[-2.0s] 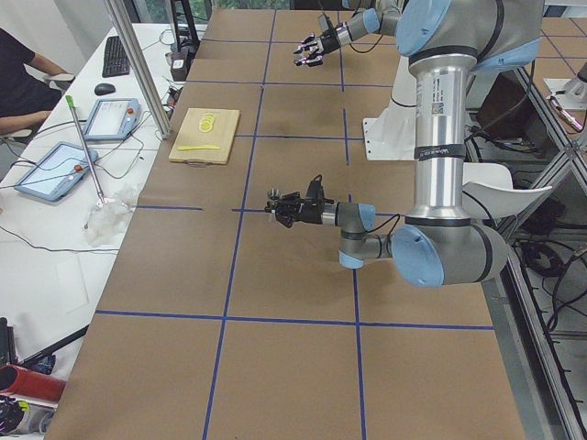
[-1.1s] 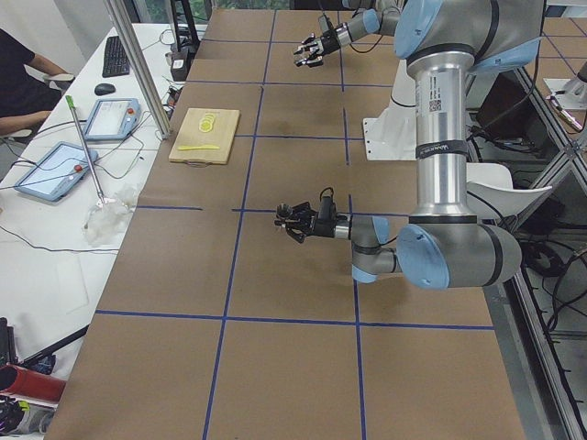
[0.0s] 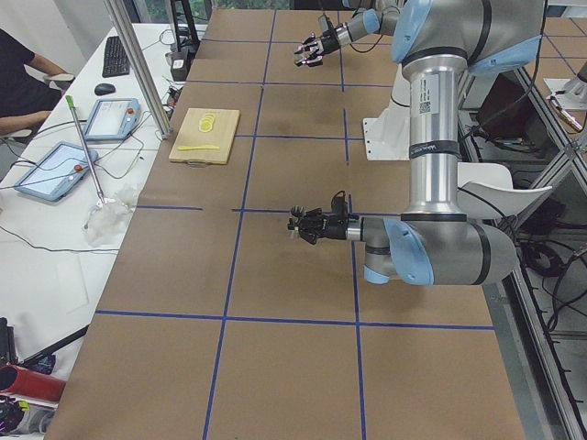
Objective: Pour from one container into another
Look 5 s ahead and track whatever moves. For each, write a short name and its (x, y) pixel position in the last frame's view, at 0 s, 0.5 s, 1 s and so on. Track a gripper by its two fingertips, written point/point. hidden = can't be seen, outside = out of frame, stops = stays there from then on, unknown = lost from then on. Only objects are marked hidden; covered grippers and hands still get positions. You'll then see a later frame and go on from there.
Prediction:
robot's left gripper: (287, 226)/(289, 222) (288, 222)/(290, 218) (288, 223)/(290, 219) (290, 223)/(292, 218) (291, 227)/(293, 222) (292, 229)/(293, 225) (292, 230)/(294, 225) (292, 231)/(296, 222) (293, 235)/(301, 215) (294, 237)/(302, 216) (304, 239)/(312, 218)

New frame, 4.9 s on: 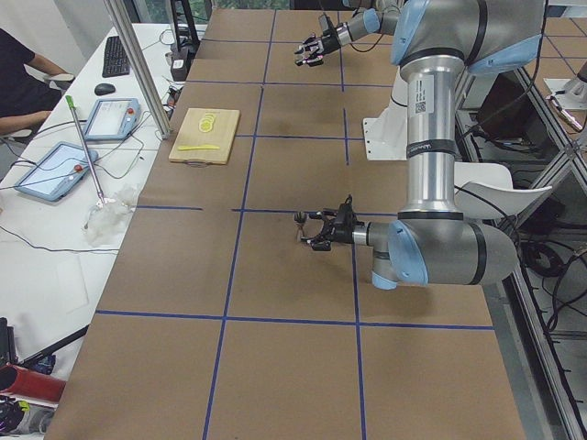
small clear glass: (301, 56) (301, 56) (301, 56) (301, 56) (301, 57) (300, 58) (299, 61) (297, 67) (296, 76) stops
robot's left gripper: (300, 238)/(308, 217) (310, 246)/(318, 224) (309, 261)/(317, 238) (303, 269)/(311, 245) (290, 274)/(298, 248) (264, 268)/(273, 244) (229, 261)/(240, 239) (199, 264)/(212, 240) (167, 264)/(179, 239) (165, 261)/(177, 235) (180, 268)/(191, 240)
robot's right gripper: (297, 64)/(294, 55) (297, 64)/(294, 55) (296, 64)/(294, 55) (296, 64)/(294, 55) (296, 64)/(294, 55) (296, 64)/(294, 56) (296, 67)/(294, 58) (291, 76)/(290, 68) (291, 83)/(290, 77) stops

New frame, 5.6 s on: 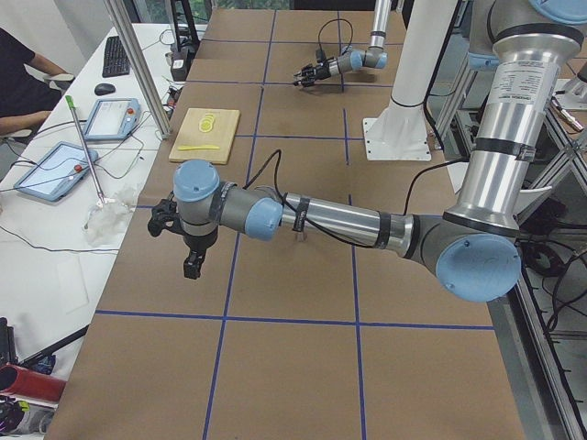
robot's left gripper: (197, 275)/(210, 246) (201, 274)/(213, 244) (201, 272)/(214, 242) (203, 271)/(216, 242) (206, 269)/(219, 240) (206, 269)/(219, 240) (206, 269)/(219, 240) (207, 273)/(220, 244) (210, 279)/(221, 249) (213, 290)/(224, 260) (221, 299)/(231, 269)
robot's right gripper: (293, 85)/(293, 79) (295, 87)/(294, 81) (296, 87)/(296, 81) (302, 90)/(301, 80) (309, 91)/(307, 81) (319, 88)/(316, 80) (320, 74)/(316, 66) (308, 67)/(304, 58) (287, 59)/(284, 50) (275, 41)/(270, 31) (286, 24)/(279, 16)

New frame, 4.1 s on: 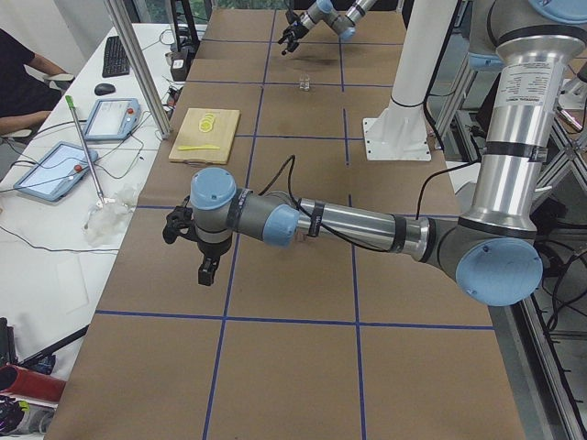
robot's left gripper: (210, 282)/(221, 252) (216, 294)/(227, 264) (221, 300)/(232, 269) (244, 308)/(251, 276) (274, 310)/(276, 278) (276, 312)/(277, 279) (267, 312)/(270, 280) (257, 316)/(263, 284) (257, 319)/(266, 287) stops
robot's right gripper: (281, 55)/(278, 45) (277, 36)/(271, 26) (288, 21)/(281, 13) (288, 10)/(284, 3) (296, 12)/(293, 5) stops

